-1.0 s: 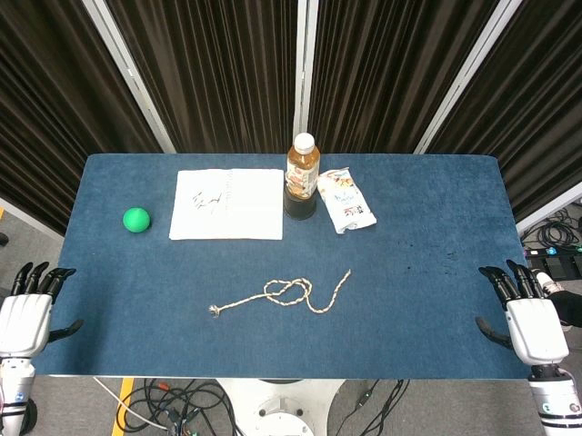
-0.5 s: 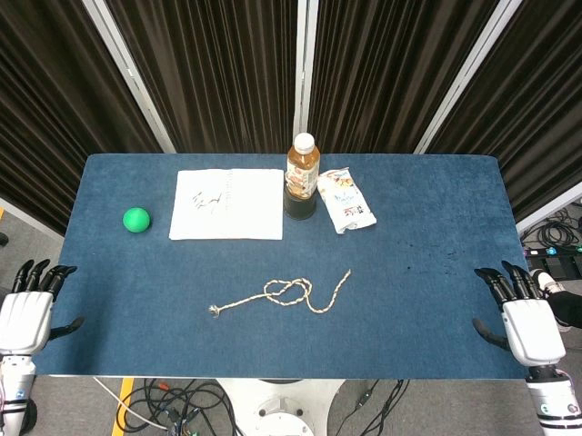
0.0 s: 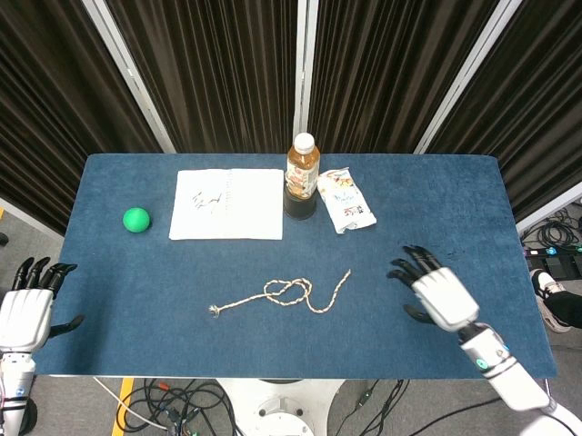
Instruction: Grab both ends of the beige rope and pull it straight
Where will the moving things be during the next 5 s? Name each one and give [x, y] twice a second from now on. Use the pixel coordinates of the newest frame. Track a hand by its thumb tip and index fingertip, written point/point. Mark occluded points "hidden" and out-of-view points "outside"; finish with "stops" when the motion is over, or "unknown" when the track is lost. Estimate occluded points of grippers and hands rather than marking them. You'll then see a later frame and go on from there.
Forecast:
beige rope: [286, 294] [286, 294] [286, 294] [286, 294] [287, 294] [288, 292] [296, 288] stops
left robot hand: [84, 316]/[76, 265] [82, 315]/[74, 265] [80, 315]/[72, 265] [78, 315]/[70, 265] [103, 311]/[100, 265] [167, 299]/[176, 263] [221, 311]/[232, 289] [224, 314]/[240, 289] [230, 310]/[242, 287] [230, 314]/[245, 290] [231, 312]/[245, 292]
right robot hand: [405, 306]/[387, 275] [354, 297]/[336, 278] [346, 294]/[331, 278] [340, 291]/[328, 278] [346, 286]/[335, 273] [365, 274]/[356, 260] [378, 272]/[372, 256] stops

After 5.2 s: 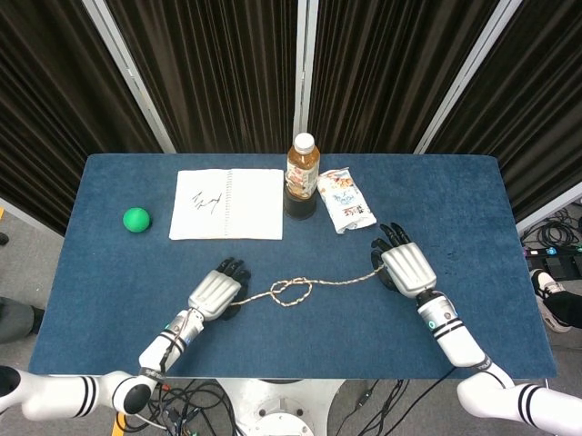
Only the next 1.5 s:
left robot hand: [231, 312]/[245, 292] [224, 304]/[233, 287] [177, 291]/[187, 274] [163, 291]/[173, 274]
right robot hand: [379, 272]/[373, 258] [389, 270]/[384, 255] [430, 277]/[427, 260] [436, 287]/[433, 270]

